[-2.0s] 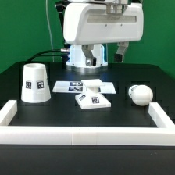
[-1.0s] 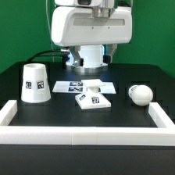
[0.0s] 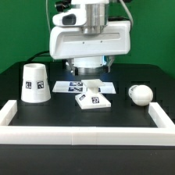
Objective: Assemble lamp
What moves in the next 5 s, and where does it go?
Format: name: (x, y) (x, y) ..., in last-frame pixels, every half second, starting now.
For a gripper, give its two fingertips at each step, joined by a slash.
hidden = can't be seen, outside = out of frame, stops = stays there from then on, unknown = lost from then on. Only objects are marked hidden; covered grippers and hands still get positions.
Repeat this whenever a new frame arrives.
white square lamp base: (93, 96) (93, 96) (93, 96) (93, 96) (92, 96) (92, 96) (100, 103) (120, 111) (134, 116) (141, 118) (141, 118)
gripper: (78, 74)/(104, 72) (76, 77)/(101, 74) (77, 79)/(101, 76) (80, 85)/(104, 82) (81, 89)/(103, 85) (83, 88)/(101, 86) (87, 92)/(106, 90) (108, 101)/(130, 100) (124, 110)/(148, 108) (131, 111)/(155, 109) (126, 109)/(156, 106)

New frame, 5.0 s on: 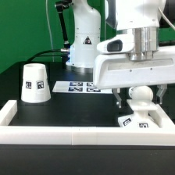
white lamp bulb: (141, 95) (141, 95) (141, 95) (141, 95) (141, 95) (141, 95) (141, 95) (141, 95) (141, 94) (140, 92) (134, 74)
gripper: (126, 109)/(156, 106) (126, 93)/(153, 90) (140, 91)/(164, 87) (140, 91)/(164, 88) (135, 92)/(158, 89) (135, 90)/(158, 87) (132, 90)/(155, 87) (132, 96)/(154, 93) (130, 100)/(152, 97) (131, 99)/(149, 96) (123, 77)/(143, 72)

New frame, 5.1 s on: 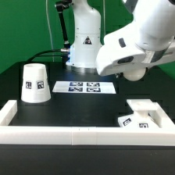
white lamp bulb: (133, 70) (131, 72) (132, 61) (132, 59) (134, 62) (140, 69) (147, 74) (147, 79) (146, 82) (146, 83) (146, 84)
gripper: (122, 76)/(142, 72) (119, 82)/(141, 77) (121, 61)/(145, 57) (120, 62)/(145, 59) (118, 62)/(144, 61) (127, 68)/(152, 67) (136, 74)/(160, 72) (137, 78)/(161, 77) (135, 82)/(159, 81) (135, 84)/(158, 83) (135, 84)/(159, 83)

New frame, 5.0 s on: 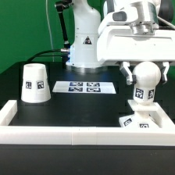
gripper: (135, 84)/(159, 83) (132, 78)/(161, 78) (129, 75)/(158, 74) (130, 80)/(158, 76) (131, 81)/(155, 78) (131, 79)/(158, 78) (133, 78)/(159, 78) (135, 78)/(157, 80) (132, 78)/(162, 79) (131, 79)/(163, 78) (134, 82)/(161, 79)

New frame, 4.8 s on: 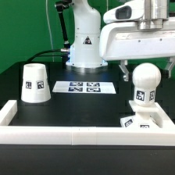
gripper: (132, 81)/(162, 78) (138, 85)/(160, 81) (143, 87)/(153, 82) (152, 86)/(149, 80) (150, 86)/(147, 81) (144, 85)/(147, 81) (138, 84)/(154, 83) (134, 84)/(156, 83) (129, 83)/(157, 85) (130, 83)/(157, 85) (135, 81)/(154, 86)

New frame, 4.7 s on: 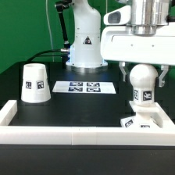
gripper: (131, 82)/(156, 86) (136, 81)/(152, 86) (137, 81)/(153, 87) (134, 83)/(163, 85) (131, 84)/(164, 84) (131, 85)/(162, 82) (131, 87)/(157, 82) (142, 87)/(150, 81) (155, 90)/(149, 83) (149, 92)/(138, 84) (146, 90)/(139, 84)

